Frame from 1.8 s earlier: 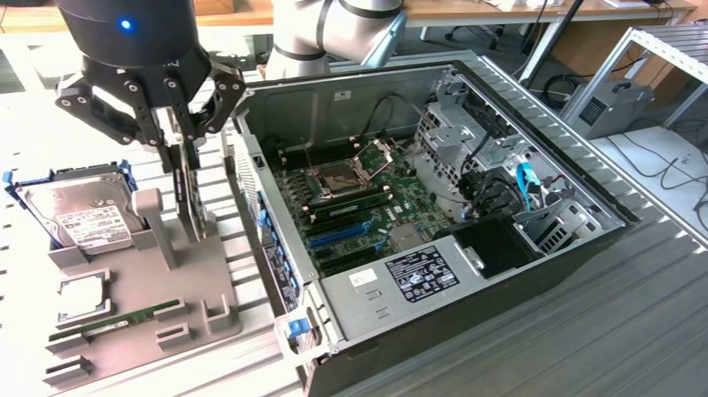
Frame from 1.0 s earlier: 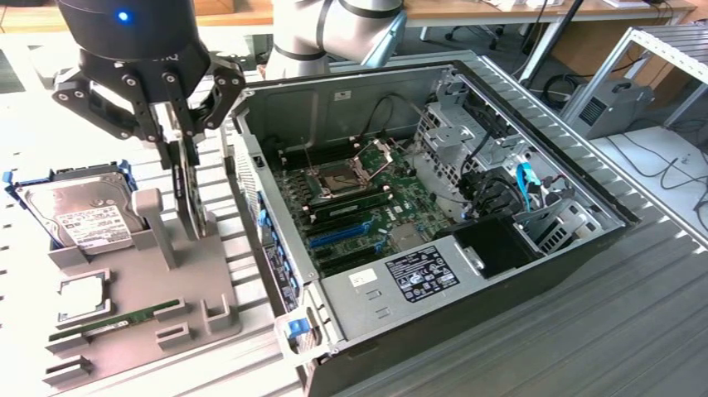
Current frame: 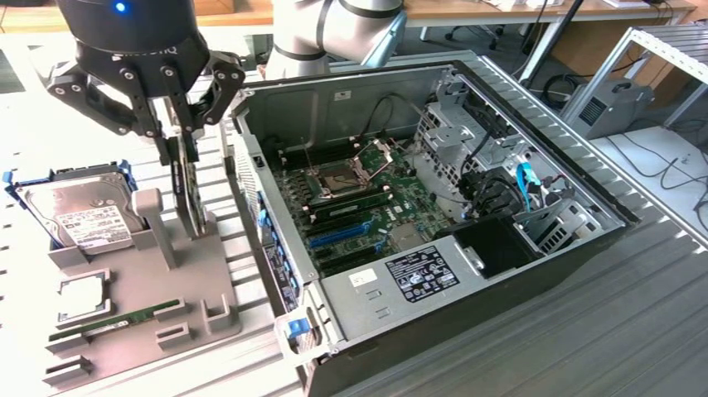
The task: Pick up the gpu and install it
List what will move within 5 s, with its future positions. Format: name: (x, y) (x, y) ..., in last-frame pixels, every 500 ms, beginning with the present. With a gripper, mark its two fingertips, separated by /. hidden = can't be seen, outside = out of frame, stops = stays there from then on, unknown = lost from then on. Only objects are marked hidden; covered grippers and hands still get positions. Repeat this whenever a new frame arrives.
graphics card: (185, 178) (184, 175) (183, 174) (182, 172) (182, 170) (181, 168) (180, 165) (180, 163) (180, 163) (188, 162) (205, 157)
gripper: (192, 156)/(172, 159) (191, 154)/(172, 157) (191, 152)/(171, 155) (190, 150)/(171, 153) (190, 148)/(170, 151) (189, 146)/(169, 149) (189, 144)/(169, 147) (189, 142)/(168, 145) (188, 142)/(168, 145) (189, 142)/(169, 145) (211, 138)/(191, 141)

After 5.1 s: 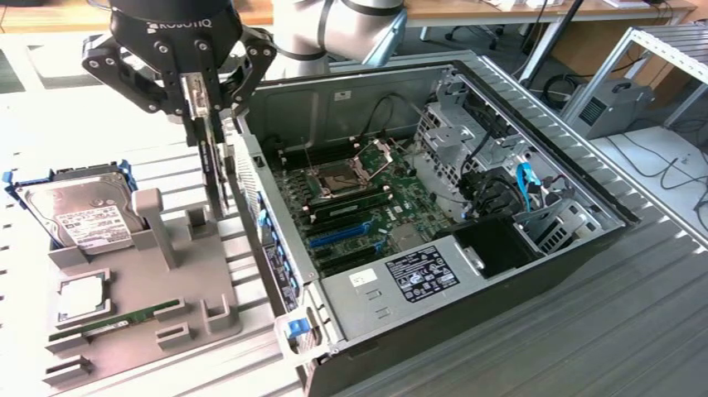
graphics card: (209, 157) (218, 155) (226, 153) (235, 152) (243, 150) (251, 149) (259, 147) (266, 146) (272, 144) (280, 143) (287, 142)
gripper: (215, 138)/(196, 140) (227, 135)/(208, 138) (236, 134)/(217, 137) (243, 133)/(224, 135) (251, 131)/(233, 134) (258, 130)/(240, 133) (263, 129)/(246, 132) (271, 128)/(254, 130) (278, 127)/(261, 129) (285, 126)/(268, 128) (291, 125)/(274, 127)

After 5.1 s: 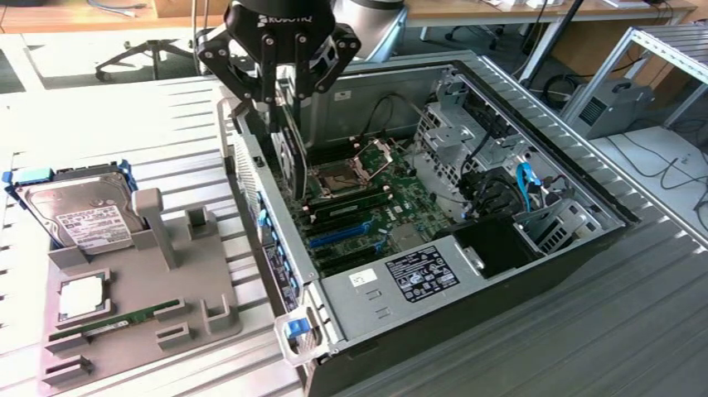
graphics card: (289, 142) (295, 142) (301, 141) (307, 140) (314, 139) (321, 138) (328, 137) (335, 136) (342, 135) (350, 134) (359, 133)
gripper: (292, 124)/(275, 127) (297, 124)/(281, 126) (303, 122)/(287, 125) (310, 121)/(294, 124) (317, 120)/(301, 122) (323, 119)/(307, 121) (329, 118)/(313, 120) (337, 117)/(321, 119) (343, 116)/(328, 118) (353, 114)/(338, 116) (360, 113)/(346, 115)

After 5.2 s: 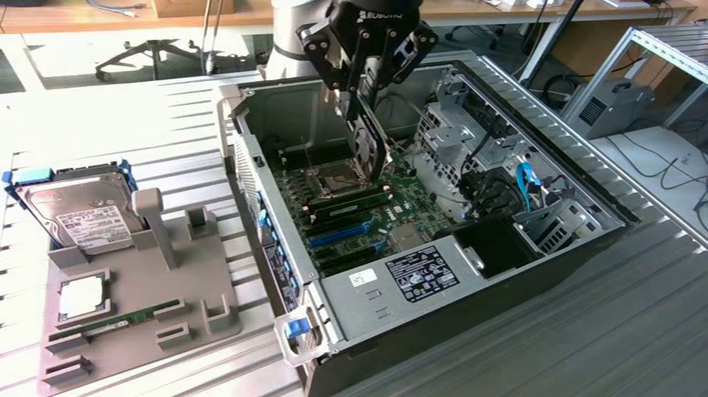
graphics card: (363, 132) (366, 131) (368, 130) (367, 127) (367, 128) (374, 129) (384, 131) (397, 132) (410, 133) stops
gripper: (364, 113)/(349, 115) (370, 112)/(356, 114) (369, 110)/(355, 112) (367, 108)/(353, 110) (368, 109)/(354, 110) (369, 109)/(355, 111) (379, 112)/(366, 114) (404, 120)/(392, 121) (419, 122)/(407, 124) stops

